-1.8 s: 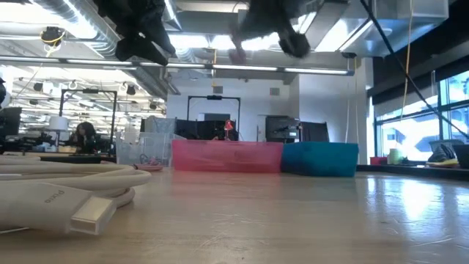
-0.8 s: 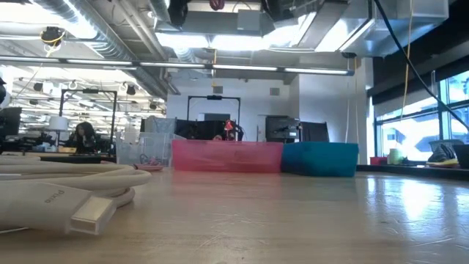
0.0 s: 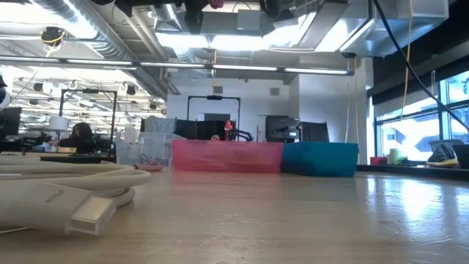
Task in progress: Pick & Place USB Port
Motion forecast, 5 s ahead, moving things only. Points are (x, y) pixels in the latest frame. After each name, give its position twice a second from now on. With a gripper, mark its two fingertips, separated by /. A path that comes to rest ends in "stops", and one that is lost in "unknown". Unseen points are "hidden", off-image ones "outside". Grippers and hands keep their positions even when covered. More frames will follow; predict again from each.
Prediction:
dark red coiled cable: (215, 0) (217, 1) (203, 15) (172, 74) (145, 127) (136, 152) (133, 157) stops
robot's left gripper: outside outside (210, 10)/(210, 9) (171, 77)/(171, 77) (154, 119)/(155, 119) (145, 149)/(145, 149) (143, 162)/(145, 161) (149, 135)/(162, 132) (137, 93)/(150, 88) (89, 74)/(91, 67) (40, 117)/(16, 115)
robot's right gripper: outside outside (258, 30)/(273, 45) (301, 54)/(316, 59) (307, 51)/(319, 55) (312, 52)/(320, 55) (311, 52)/(320, 55) (311, 52)/(319, 54) (311, 53)/(319, 54) (309, 56)/(317, 57) (308, 56)/(316, 57)

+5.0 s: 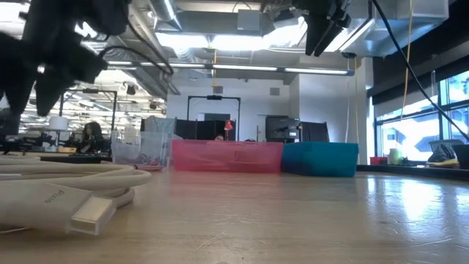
white coiled cable: (22, 164) (22, 164) (22, 164) (71, 138) (154, 95) (205, 80) (210, 107) (215, 133) (218, 149) stops
robot's left gripper: (40, 117)/(16, 115) (25, 141)/outside (34, 171)/(6, 172) (58, 136)/(57, 136) (168, 71)/(168, 71) (204, 83)/(204, 83) (209, 124)/(210, 124) (207, 150)/(207, 150) (210, 150)/(212, 150) (209, 119)/(217, 117) (200, 67)/(210, 63)

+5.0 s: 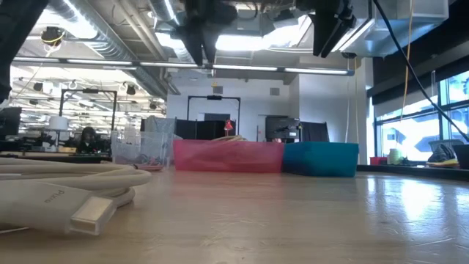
pink coiled cable: (141, 168) (141, 168) (141, 168) (141, 168) (139, 168) (142, 151) (156, 113) (204, 39) (231, 6) (252, 12) (279, 24)
robot's left gripper: (200, 67)/(210, 63) (188, 56)/(201, 54) (143, 112)/(159, 111) (121, 156)/(138, 157) (130, 166)/(140, 166) (135, 168)/(135, 168) (168, 106)/(168, 106) (222, 11)/(222, 11) outside outside (244, 0)/(244, 0)
robot's right gripper: (316, 56)/(323, 58) (317, 56)/(324, 57) (314, 55)/(321, 57) (314, 55)/(321, 57) (311, 54)/(318, 56) (311, 54)/(318, 56) (310, 54)/(317, 56) (276, 31)/(283, 41) outside/(248, 5) outside outside

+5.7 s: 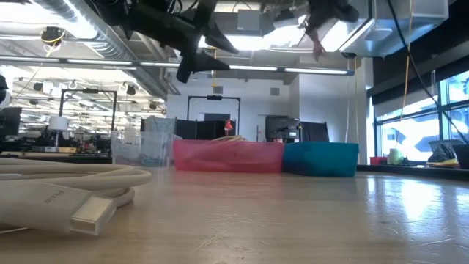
pink coiled cable: (315, 41) (317, 82) (317, 121) (320, 139) hidden hidden hidden hidden hidden hidden hidden
teal plastic bin: (320, 159) (320, 159) (321, 159) (323, 159) (323, 159) (322, 159) (321, 159) (310, 159) stops
robot's right gripper: (306, 34)/(307, 34) (307, 79)/(308, 79) (307, 121)/(308, 121) (313, 142)/(313, 142) (313, 159)/(314, 159) (305, 163)/(310, 164) (292, 159)/(310, 165) (281, 153)/(298, 158) (293, 155)/(308, 155) (282, 147)/(295, 149) (275, 132)/(288, 134)

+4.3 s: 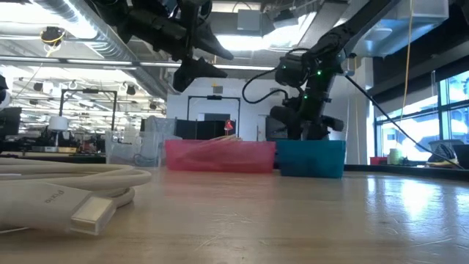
robot's left gripper: (227, 74)/(232, 58) (227, 74)/(232, 58) (227, 74)/(232, 57) (227, 72)/(231, 55) (227, 72)/(231, 55) (227, 72)/(231, 55) (227, 72)/(231, 56) (227, 73)/(231, 56) (227, 72)/(231, 56) (219, 85)/(223, 70) (131, 125)/(137, 112)
robot's right gripper: (290, 152)/(304, 153) (282, 140)/(295, 142) (272, 127)/(286, 130) (274, 130)/(288, 134) (278, 135)/(292, 138) (276, 135)/(290, 140) (270, 131)/(283, 137) (261, 123)/(273, 127) (248, 47)/(257, 62) (262, 11)/(267, 32) outside/(271, 16)

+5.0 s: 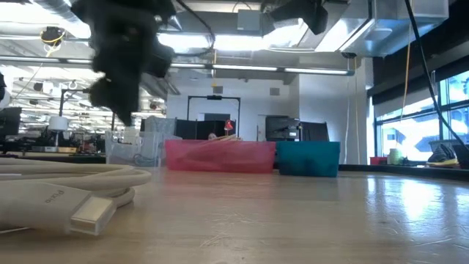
white Pixio HDMI cable: (62, 194) (62, 194) (62, 196) (160, 127) (217, 104) (214, 127) (213, 137) stops
robot's left gripper: (131, 125)/(137, 112) (62, 162)/(41, 150) (27, 205)/outside (153, 108)/(152, 107) (206, 94)/(206, 94) (205, 125)/(205, 125) (199, 146)/(200, 146) (197, 136)/(204, 135) (185, 86)/(195, 78) (150, 38)/(159, 22) (63, 79)/(70, 62)
robot's right gripper: outside/(271, 16) outside/(270, 17) outside/(271, 17) outside/(271, 18) outside/(271, 18) outside/(271, 18) outside/(271, 18) outside/(271, 19) (273, 7)/(277, 28) (276, 17)/(280, 33) (277, 18)/(281, 33)

